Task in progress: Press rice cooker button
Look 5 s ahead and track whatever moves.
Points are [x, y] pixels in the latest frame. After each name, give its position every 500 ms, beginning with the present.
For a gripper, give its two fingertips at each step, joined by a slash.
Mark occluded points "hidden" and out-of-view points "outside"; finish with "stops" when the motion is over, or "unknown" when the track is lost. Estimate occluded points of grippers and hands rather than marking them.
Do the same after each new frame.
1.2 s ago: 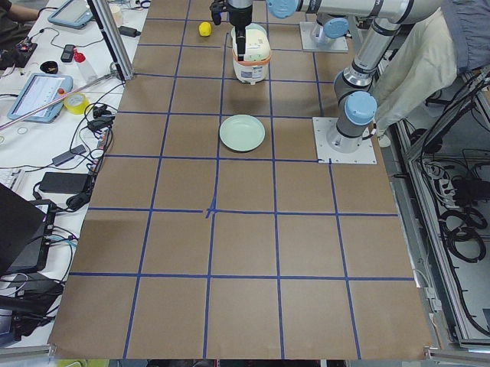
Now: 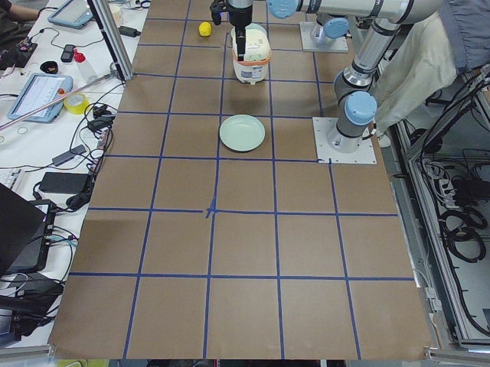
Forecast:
right gripper: [240, 22]/[240, 20] [240, 22]/[240, 20] [241, 22]/[241, 20] [242, 23]/[242, 20] [244, 23]/[244, 21] [247, 25]/[247, 23] [248, 28]/[248, 26] [249, 32]/[249, 31] stops

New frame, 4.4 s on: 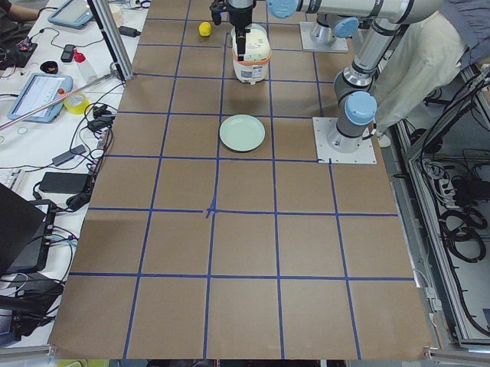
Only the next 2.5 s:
right gripper: [248, 34]/[248, 32] [248, 34]/[248, 32] [249, 34]/[249, 32] [247, 32]/[247, 30] [244, 27]/[244, 25] [241, 23]/[241, 21]

